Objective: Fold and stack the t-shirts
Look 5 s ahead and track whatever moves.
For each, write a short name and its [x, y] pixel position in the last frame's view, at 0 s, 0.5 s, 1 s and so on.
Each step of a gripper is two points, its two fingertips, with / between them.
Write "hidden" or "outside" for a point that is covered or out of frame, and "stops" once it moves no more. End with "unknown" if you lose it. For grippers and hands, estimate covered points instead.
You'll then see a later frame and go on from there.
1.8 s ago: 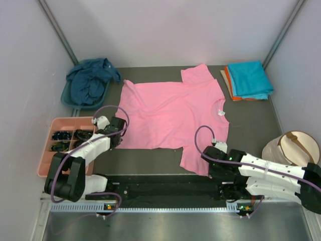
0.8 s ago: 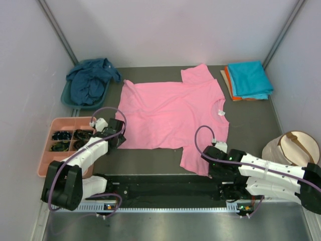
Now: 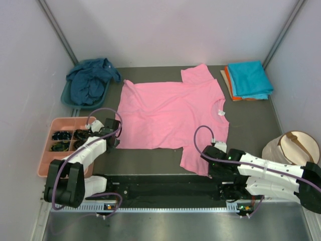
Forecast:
pink t-shirt: [175, 117] [175, 117] [174, 117] [174, 115] [173, 110] [173, 107] [173, 105] [173, 104] [173, 104] [173, 107] [173, 111]
robot's left gripper: [110, 148]/[113, 145] [111, 146]/[111, 146] [110, 141]/[110, 141] [109, 137]/[109, 137] [108, 133]/[108, 133] [107, 127]/[107, 127] [109, 121]/[109, 121] [110, 117]/[110, 117] [110, 116]/[110, 116] [108, 126]/[108, 126] [112, 138]/[112, 138]
robot's right gripper: [210, 173]/[211, 173] [210, 173]/[211, 173] [208, 163]/[209, 163] [217, 144]/[217, 144] [227, 135]/[227, 135] [230, 127]/[230, 127] [231, 118]/[231, 118] [229, 112]/[229, 113] [229, 113]/[229, 113] [231, 126]/[231, 126] [227, 140]/[227, 140]

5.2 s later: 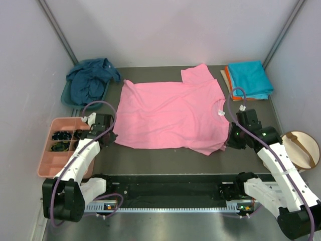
pink t-shirt: [174, 112] [173, 111] [173, 107] [173, 104] stops
robot's left gripper: [112, 140]/[112, 140] [109, 135]/[109, 135] [111, 123]/[111, 123] [111, 115]/[111, 115] [113, 113]/[113, 113] [114, 112]/[114, 112] [115, 109]/[115, 109] [112, 111]/[117, 106] [104, 111]/[115, 100] [106, 118]/[118, 107] [106, 120]/[118, 109]
robot's right gripper: [226, 144]/[226, 144] [226, 135]/[226, 135] [226, 119]/[226, 119] [226, 110]/[226, 110] [225, 106]/[225, 106] [225, 105]/[225, 105] [226, 105]/[226, 105] [224, 103]/[230, 106] [221, 102]/[230, 106] [205, 113]/[214, 117] [201, 117]/[208, 119]

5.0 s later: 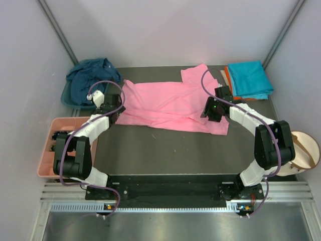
robot's left gripper: [106, 120]/[118, 109] [107, 120]/[119, 109] [107, 120]/[119, 109] [107, 120]/[119, 109] [107, 120]/[119, 109] [107, 120]/[119, 109] [107, 121]/[119, 110] [106, 126]/[119, 116] [107, 128]/[120, 119] stops
robot's right gripper: [201, 117]/[208, 119] [202, 122]/[208, 125] [202, 123]/[207, 125] [201, 122]/[205, 124] [202, 122]/[203, 122] [196, 106]/[196, 106] [189, 102]/[193, 103] [202, 99]/[212, 102] [215, 126]/[226, 131] [220, 129]/[230, 134] [222, 130]/[230, 134]

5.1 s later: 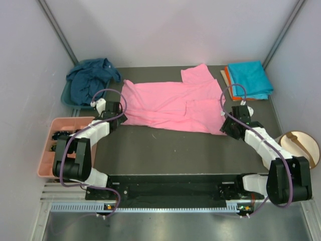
robot's left gripper: [108, 129]/[121, 119] [109, 129]/[122, 120] [109, 130]/[122, 120] [109, 130]/[122, 120] [109, 130]/[122, 121] [109, 130]/[122, 121] [109, 130]/[122, 121] [107, 131]/[120, 122] [108, 129]/[121, 120] [114, 123]/[121, 118] [118, 120]/[118, 120]
robot's right gripper: [223, 130]/[231, 134] [229, 130]/[235, 135] [228, 133]/[234, 138] [229, 130]/[234, 135] [227, 128]/[232, 134] [224, 129]/[230, 134] [226, 129]/[227, 130] stops

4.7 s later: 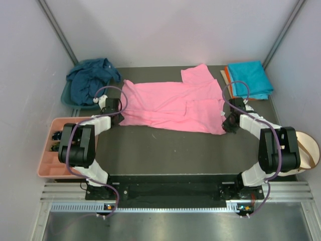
pink t-shirt: [175, 102] [175, 102] [175, 102] [175, 102] [173, 103] [173, 104] [173, 106] [173, 108] [174, 111] [174, 116] [174, 122]
robot's left gripper: [115, 122]/[120, 119] [118, 121]/[118, 121] [116, 124]/[116, 124] [114, 127]/[114, 127] [109, 129]/[109, 129] [111, 131]/[111, 131] [110, 134]/[110, 133] [110, 137]/[111, 136] [109, 138]/[110, 138] [109, 145]/[109, 144] [110, 150]/[110, 150]
robot's right gripper: [226, 129]/[226, 129] [228, 129]/[228, 129] [235, 127]/[235, 127] [236, 125]/[236, 125] [236, 125]/[236, 126] [237, 126]/[237, 126] [237, 126]/[237, 126] [239, 130]/[239, 130] [239, 136]/[240, 136] [240, 144]/[240, 144] [242, 147]/[242, 147]

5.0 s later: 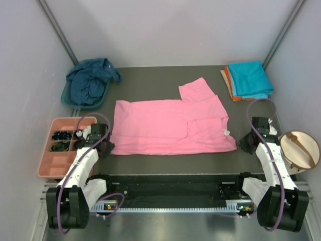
robot's left gripper: [108, 152]/[112, 149] [101, 155]/[111, 141] [100, 130]/[112, 118] [107, 113]/[119, 104] [111, 110]/[125, 103] [111, 111]/[124, 104] [110, 112]/[124, 104] [110, 112]/[123, 105] [109, 110]/[122, 103] [111, 106]/[123, 101] [115, 102]/[124, 99]
robot's right gripper: [241, 146]/[242, 147] [240, 138]/[250, 150] [232, 111]/[244, 120] [216, 78]/[228, 83] [203, 82]/[214, 82] [199, 80]/[209, 80] [198, 81]/[206, 82] [200, 82]/[202, 82] stops

